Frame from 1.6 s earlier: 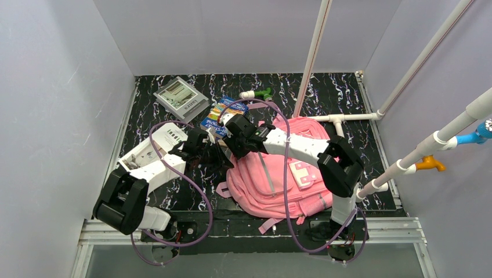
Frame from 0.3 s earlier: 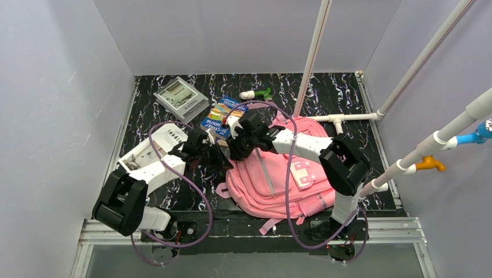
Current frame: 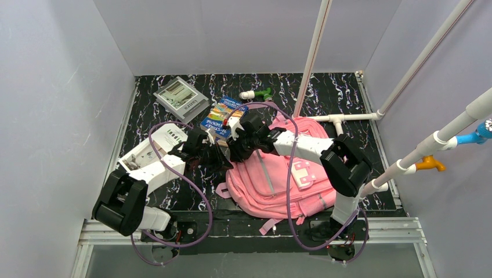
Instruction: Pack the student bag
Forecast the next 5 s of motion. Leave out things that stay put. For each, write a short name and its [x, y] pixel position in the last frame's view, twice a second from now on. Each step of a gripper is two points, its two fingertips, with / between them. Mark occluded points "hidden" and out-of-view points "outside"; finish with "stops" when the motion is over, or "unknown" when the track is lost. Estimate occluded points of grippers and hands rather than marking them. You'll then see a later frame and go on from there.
robot's left gripper: [231, 167]/[232, 166] [231, 167]/[231, 166] [231, 166]/[232, 166] [230, 165]/[231, 165] [228, 163]/[229, 163] [228, 160]/[229, 159] [229, 160]/[230, 159] [228, 159]/[229, 159] [227, 159]/[229, 158] [233, 151]/[242, 142] [240, 153]/[247, 142]
robot's right gripper: [230, 160]/[233, 156] [232, 158]/[232, 158] [233, 151]/[234, 151] [242, 132]/[242, 132] [271, 119]/[271, 119] [263, 118]/[275, 112] [242, 165]/[260, 153] [249, 174]/[265, 162] [259, 160]/[259, 160] stops

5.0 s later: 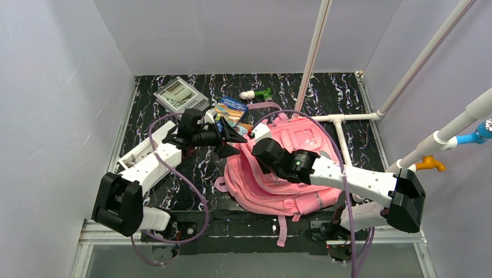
robot's left gripper: [240, 151]/[247, 141] [247, 153]/[249, 149] [253, 148]/[254, 146] [257, 144]/[257, 143] [258, 142]/[258, 141] [236, 140]/[240, 126] [201, 132]/[210, 117] [201, 134]/[208, 119] [205, 132]/[211, 117] [205, 126]/[209, 116] [207, 121]/[208, 118]
robot's right gripper: [262, 159]/[262, 159] [262, 158]/[262, 158] [260, 158]/[266, 154] [248, 161]/[266, 150] [264, 155]/[271, 152] [271, 152]/[272, 152] stops

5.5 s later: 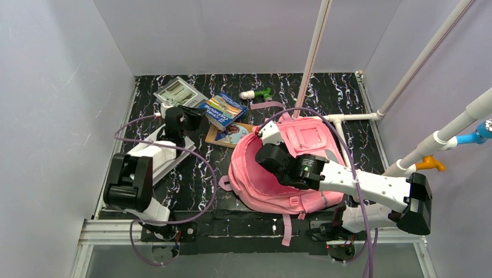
pink backpack: [286, 165] [284, 165] [282, 164] [279, 165] stops
blue paperback book: [223, 111] [236, 130] [249, 150] [259, 157] [276, 159] [287, 159] stops
robot's left gripper: [204, 113]/[205, 109] [200, 117]/[202, 113] [206, 130]/[207, 126] [230, 148]/[232, 144] [241, 148]/[243, 145] [259, 151]/[261, 148] [260, 152]/[269, 143] [228, 142]/[243, 136] [198, 139]/[217, 132] [200, 133]/[217, 127] [204, 130]/[214, 128]
robot's right gripper: [273, 150]/[274, 150] [274, 149]/[275, 148] [275, 145]/[276, 144] [275, 142]/[276, 141] [271, 141]/[272, 141] [271, 141]/[272, 141] [272, 140]/[273, 140] [275, 140]/[276, 140] stops

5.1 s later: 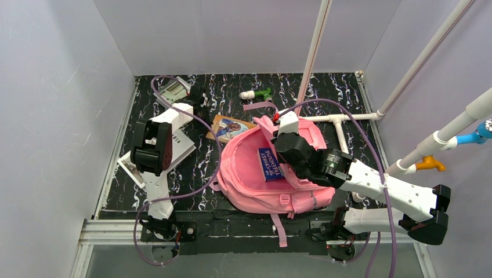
pink backpack: [276, 167] [276, 167] [276, 167] [276, 167] [276, 167] [277, 167] [285, 166] stops
blue paperback book: [285, 161] [285, 161] [285, 161] [285, 161] [285, 161] [287, 161] [293, 160] [297, 161] [297, 162] [297, 164] hidden
thin orange picture book: [231, 131] [232, 131] [232, 131] [232, 130] [231, 128] [231, 128] [234, 131] [236, 134] [227, 139] [209, 147] [209, 146]
robot's left gripper: [208, 130]/[209, 130] [204, 134]/[215, 128] [211, 146]/[217, 136] [209, 138]/[212, 131] [206, 130]/[206, 129] [207, 113]/[213, 106] [241, 127]/[251, 118] [250, 117]/[258, 108] [225, 134]/[238, 126] [213, 129]/[228, 122] [199, 156]/[212, 145]
robot's right gripper: [277, 143]/[278, 142] [277, 142]/[278, 142] [278, 142]/[280, 142] [278, 142]/[280, 142] [279, 142]/[280, 142] [289, 138]/[290, 138] [301, 138]/[302, 138] [301, 138]/[302, 138] [296, 140]/[297, 140] [263, 162]/[271, 158] [242, 160]/[255, 152]

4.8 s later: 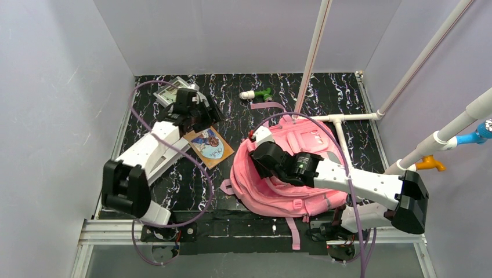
thin orange picture book: [209, 146] [210, 145] [210, 145] [209, 145] [210, 145] [210, 144] [210, 144] [211, 140] [209, 136] stops
robot's left gripper: [210, 125]/[224, 118] [200, 164]/[212, 152] [205, 164]/[212, 154] [202, 167]/[210, 156] [204, 166]/[211, 157] [207, 164]/[212, 157] [209, 163]/[210, 160] [207, 155]/[208, 154] [208, 147]/[208, 146] stops
robot's right gripper: [258, 165]/[268, 159] [241, 161]/[254, 152] [241, 161]/[254, 151] [234, 160]/[247, 151] [223, 133]/[232, 130] [225, 138]/[231, 136] [221, 138]/[225, 137] [223, 138]/[231, 137] [226, 150]/[236, 139] [213, 154]/[219, 139] [215, 148]/[215, 147]

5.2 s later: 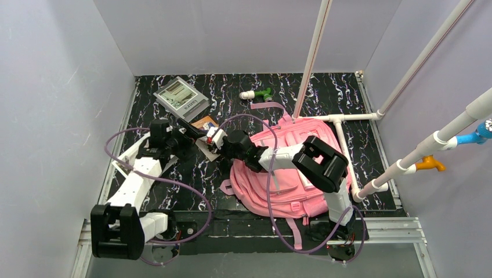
thin orange picture book: [209, 135] [208, 133] [208, 131] [209, 131] [210, 131] [214, 130] [219, 124] [238, 119] [253, 137] [256, 139] [261, 123]
robot's left gripper: [197, 150]/[206, 133] [194, 148]/[200, 128] [198, 146]/[202, 126] [197, 148]/[203, 128] [204, 144]/[210, 124] [209, 133]/[210, 130] [216, 130]/[216, 129] [235, 133]/[236, 133] [243, 147]/[243, 147] [229, 140]/[236, 130] [228, 135]/[234, 123]
robot's right gripper: [218, 145]/[218, 145] [218, 135]/[218, 135] [217, 138]/[217, 137] [216, 137]/[216, 137] [216, 137]/[216, 137] [214, 142]/[215, 139] [219, 142]/[231, 131] [257, 122]/[266, 121] [269, 131]/[269, 129] [273, 128]/[273, 128] [279, 116]/[279, 116]

